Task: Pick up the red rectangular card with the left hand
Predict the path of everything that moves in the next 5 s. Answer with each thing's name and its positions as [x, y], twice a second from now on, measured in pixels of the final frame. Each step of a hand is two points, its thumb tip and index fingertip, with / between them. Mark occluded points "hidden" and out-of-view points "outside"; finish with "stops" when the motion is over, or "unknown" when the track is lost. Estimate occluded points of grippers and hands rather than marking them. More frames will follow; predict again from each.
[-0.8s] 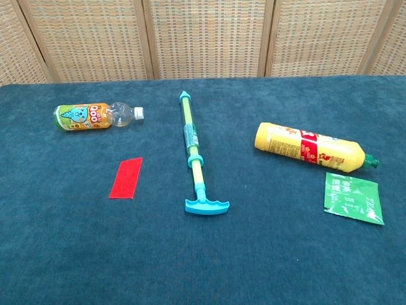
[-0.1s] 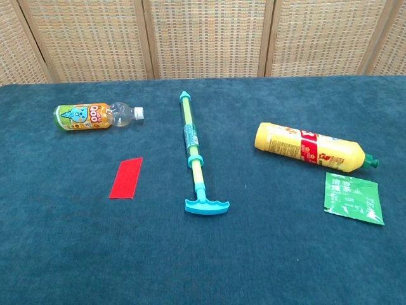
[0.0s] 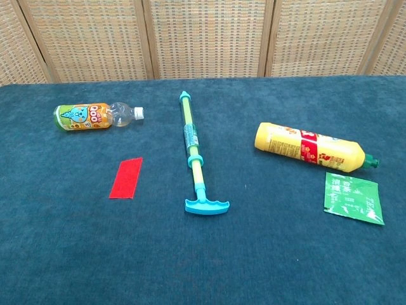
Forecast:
silver and black five-fingered robot hand: outside outside [7, 177]/[32, 90] [61, 178]/[84, 109] [86, 189]/[107, 126] [107, 198]/[126, 139] [119, 200]/[138, 144] [122, 190]/[141, 143] [117, 172]/[136, 137] [113, 179]/[132, 136] [111, 195]/[131, 139]

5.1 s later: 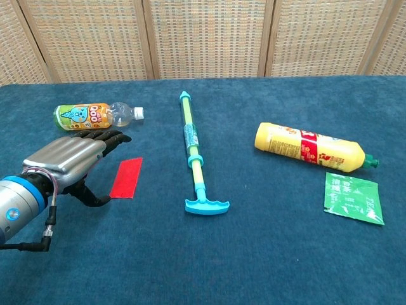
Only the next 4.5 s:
red rectangular card: [126, 179] [126, 178] [127, 176] [127, 173] [127, 172] [127, 171] [127, 166] [129, 140] [135, 111] [140, 108]
silver and black five-fingered robot hand: [110, 198]/[131, 140] [119, 198]/[137, 145] [121, 193]/[135, 157] [120, 186]/[126, 176] [119, 183]/[123, 175] [119, 179]/[122, 168] [120, 167]/[123, 155] [121, 134]/[123, 123] [121, 102]/[121, 88] [122, 99]/[122, 81]

